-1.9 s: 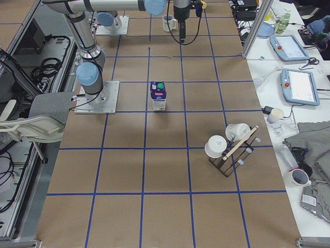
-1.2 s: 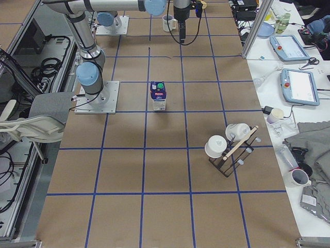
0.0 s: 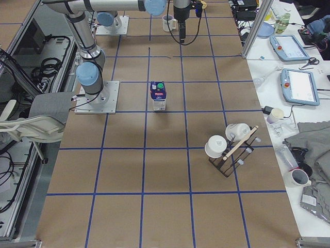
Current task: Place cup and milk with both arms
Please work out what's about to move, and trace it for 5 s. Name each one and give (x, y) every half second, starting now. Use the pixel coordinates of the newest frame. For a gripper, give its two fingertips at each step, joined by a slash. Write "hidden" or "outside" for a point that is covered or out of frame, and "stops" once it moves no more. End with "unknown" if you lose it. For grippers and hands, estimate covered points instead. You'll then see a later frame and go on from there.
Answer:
white mug: (169, 24) (169, 24) (169, 24) (169, 24) (169, 24) (169, 24) (170, 24) (172, 24) (173, 32) (174, 42) (173, 46)
robot's left gripper: outside outside outside outside/(173, 4) (167, 15)/(167, 22) (166, 20)/(166, 27) (165, 25)/(166, 27) (170, 24)/(170, 25) (175, 31)/(175, 31) (172, 44)/(172, 45) (171, 52)/(171, 53)

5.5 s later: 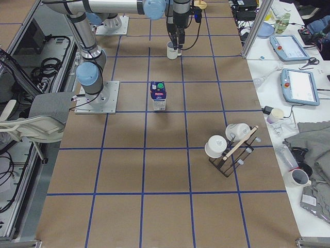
blue and white milk carton: (158, 96) (158, 96) (158, 96) (158, 96) (160, 96) (161, 96) (164, 93) (176, 74) (180, 60) (174, 54) (173, 54)
robot's left gripper: (173, 43)/(175, 49) (178, 20)/(179, 26) outside/(179, 2) outside stops
robot's right gripper: (179, 38)/(180, 48) (178, 53)/(180, 64) (171, 68)/(173, 81) (158, 80)/(158, 93) (156, 82)/(155, 93) (156, 86)/(156, 91) (161, 83)/(161, 88) (177, 63)/(177, 68) (178, 46)/(178, 50) (171, 43)/(171, 47) (170, 43)/(170, 48)

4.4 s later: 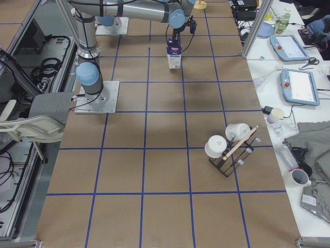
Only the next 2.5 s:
robot's right gripper: (173, 43)/(172, 47) (170, 43)/(170, 47) (173, 39)/(172, 47) (176, 28)/(176, 37) (176, 27)/(176, 36) (179, 26)/(179, 35)

